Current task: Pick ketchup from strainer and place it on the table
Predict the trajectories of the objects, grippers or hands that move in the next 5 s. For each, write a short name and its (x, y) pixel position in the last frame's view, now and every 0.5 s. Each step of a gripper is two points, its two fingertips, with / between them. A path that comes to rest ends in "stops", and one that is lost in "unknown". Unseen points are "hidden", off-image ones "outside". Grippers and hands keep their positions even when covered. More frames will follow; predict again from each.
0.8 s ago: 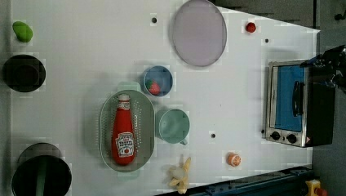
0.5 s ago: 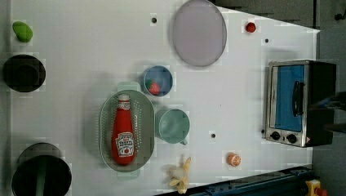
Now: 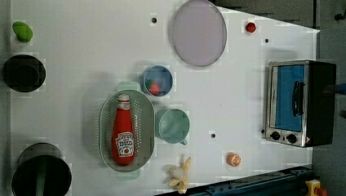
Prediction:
red ketchup bottle: (124, 131) (124, 131) (124, 131) (124, 131) (124, 131) (124, 131) (126, 135) (128, 149) (163, 131) (207, 104) (247, 86)
robot gripper: (324, 89)/(341, 114) (217, 109)/(227, 106) (173, 124)/(186, 123) (133, 137)/(148, 137) (124, 134)/(139, 133) (116, 129)/(133, 129) (116, 133)/(132, 134) (118, 144)/(135, 145) (154, 125)/(171, 128) (200, 98)/(215, 103) (240, 80)/(255, 86)

